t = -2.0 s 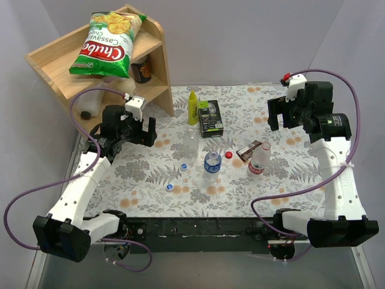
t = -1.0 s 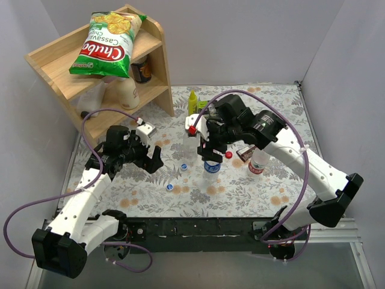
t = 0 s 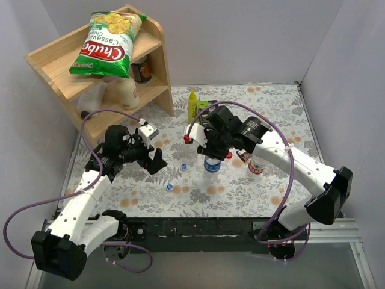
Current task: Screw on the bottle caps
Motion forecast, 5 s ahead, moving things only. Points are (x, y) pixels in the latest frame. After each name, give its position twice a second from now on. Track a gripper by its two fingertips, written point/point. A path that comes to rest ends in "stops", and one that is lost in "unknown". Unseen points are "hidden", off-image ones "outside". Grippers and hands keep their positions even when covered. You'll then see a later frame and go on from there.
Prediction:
blue-labelled plastic bottle: (212, 166) (202, 165) (192, 162) (182, 156) (166, 145) (138, 125) (120, 117) (115, 123) (112, 127) (115, 127) (127, 131)
robot's left gripper: (154, 149)/(167, 163) (164, 152)/(173, 169) (175, 156)/(180, 175) (180, 157)/(184, 175) (180, 159)/(183, 170) (147, 134)/(156, 141) (120, 124)/(133, 129) (118, 131)/(131, 136) (120, 133)/(132, 137) (121, 133)/(133, 137) (133, 131)/(143, 137)
robot's right gripper: (210, 156)/(211, 149) (210, 160)/(210, 154) (196, 149)/(195, 142) (184, 140)/(185, 134) (183, 140)/(184, 132) (191, 146)/(193, 124) (170, 179)/(165, 164) (173, 194)/(165, 181) (172, 192)/(167, 182) (172, 191)/(168, 184) (179, 185)/(176, 180)

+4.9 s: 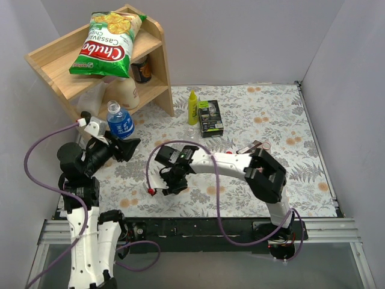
blue-labelled plastic bottle: (121, 125) (151, 158) (172, 178) (177, 179) (177, 180) stops
blue and white bottle cap: hidden hidden (190, 154) (189, 162) (187, 165) (186, 166) (186, 168) hidden hidden hidden hidden
robot's left gripper: (129, 132)/(140, 138) (161, 166)/(165, 178) (175, 180)/(177, 193) (178, 179)/(180, 191) (179, 180)/(180, 192) (179, 181)/(180, 193) (178, 181)/(180, 193) stops
robot's right gripper: (176, 192)/(173, 187) (200, 151)/(199, 144) (190, 157)/(188, 150) (191, 166)/(189, 160) (188, 168)/(186, 162) (187, 171)/(184, 164) (187, 173)/(184, 166) (188, 172)/(185, 166) (186, 170)/(183, 164) (186, 175)/(183, 169) (178, 173)/(177, 167)

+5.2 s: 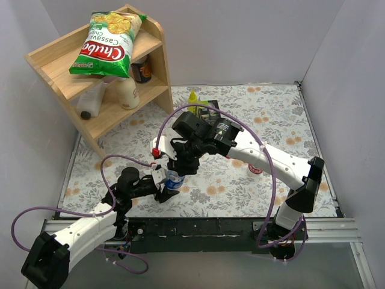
blue-labelled plastic bottle: (174, 181) (175, 179) (176, 180) (176, 180) (176, 179) (176, 177) (177, 176) (179, 176) (179, 176) (179, 173) (179, 169)
robot's left gripper: (175, 180)/(179, 191) (179, 178)/(182, 189) (181, 181)/(183, 192) (181, 181)/(184, 192) (181, 179)/(183, 190) (179, 177)/(182, 187) (179, 175)/(182, 186) (179, 176)/(181, 188) (179, 176)/(181, 188) (176, 170)/(179, 181) (172, 168)/(176, 179)
robot's right gripper: (179, 175)/(178, 165) (188, 177)/(185, 154) (184, 180)/(176, 157) (185, 185)/(177, 163) (188, 183)/(180, 161) (192, 180)/(186, 158) (197, 172)/(195, 150) (199, 171)/(191, 153) (199, 173)/(192, 163) (191, 161)/(188, 154) (190, 161)/(191, 149)

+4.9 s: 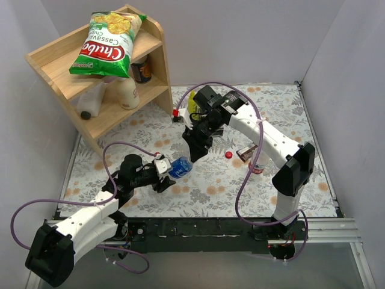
blue-labelled plastic bottle: (178, 169) (182, 171) (182, 173) (182, 172) (180, 165) (178, 162) (180, 173) (180, 172) (180, 169) (179, 160) (182, 170)
robot's left gripper: (171, 170)/(176, 181) (177, 174)/(178, 186) (179, 174)/(180, 186) (180, 172)/(180, 184) (173, 165)/(177, 176) (173, 164)/(177, 176) (175, 173)/(175, 185) (176, 173)/(176, 185) (175, 169)/(176, 181) (169, 159)/(174, 170) (176, 169)/(177, 181)
robot's right gripper: (191, 161)/(193, 154) (212, 176)/(205, 157) (205, 169)/(199, 156) (205, 169)/(199, 160) (190, 160)/(188, 153) (197, 159)/(193, 140) (208, 174)/(200, 157) (200, 170)/(195, 159) (199, 165)/(197, 159) (191, 152)/(194, 145) (210, 161)/(205, 138)

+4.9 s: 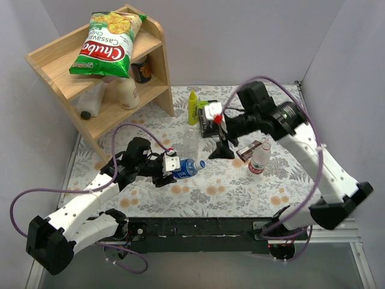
blue-labelled plastic bottle: (182, 170) (183, 173) (183, 172) (181, 162) (184, 172) (185, 175) (184, 174) (182, 165) (183, 164) (183, 173) (183, 174)
blue and white bottle cap: (202, 164) hidden hidden hidden (204, 166) (204, 170) (202, 170) (200, 156) (201, 155) hidden hidden
robot's left gripper: (176, 168)/(177, 180) (179, 173)/(178, 185) (180, 171)/(179, 183) (172, 158)/(177, 169) (178, 172)/(179, 184) (180, 174)/(180, 186) (180, 173)/(180, 186) (174, 162)/(178, 173) (176, 165)/(179, 177) (178, 172)/(179, 184) (178, 172)/(179, 185)
robot's right gripper: (208, 157)/(204, 135) (206, 173)/(200, 158) (204, 170)/(201, 163) (197, 152)/(199, 146) (213, 171)/(206, 148) (209, 177)/(201, 163) (204, 173)/(200, 166) (200, 159)/(200, 153) (211, 164)/(207, 144) (205, 177)/(198, 163) (202, 174)/(198, 165)

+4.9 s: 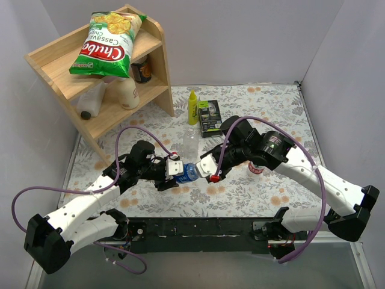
blue-labelled plastic bottle: (183, 174) (183, 173) (182, 171) (180, 161) (175, 152) (168, 140) (163, 131) (164, 137) stops
blue and white bottle cap: hidden hidden (198, 161) (194, 147) hidden hidden hidden hidden hidden hidden (164, 121)
robot's left gripper: (178, 172)/(179, 185) (178, 172)/(179, 185) (177, 170)/(180, 182) (176, 162)/(181, 173) (179, 164)/(183, 175) (163, 153)/(174, 173) (122, 161)/(140, 175) (120, 167)/(140, 179) (121, 168)/(140, 180) stops
robot's right gripper: (203, 174)/(198, 165) (200, 171)/(198, 164) (197, 165)/(197, 159) (192, 156)/(195, 143) (187, 150)/(189, 138) (176, 137)/(176, 130) (162, 122)/(163, 116) (160, 129)/(161, 123) (160, 130)/(163, 122) (160, 129)/(165, 116) (188, 128)/(193, 115)

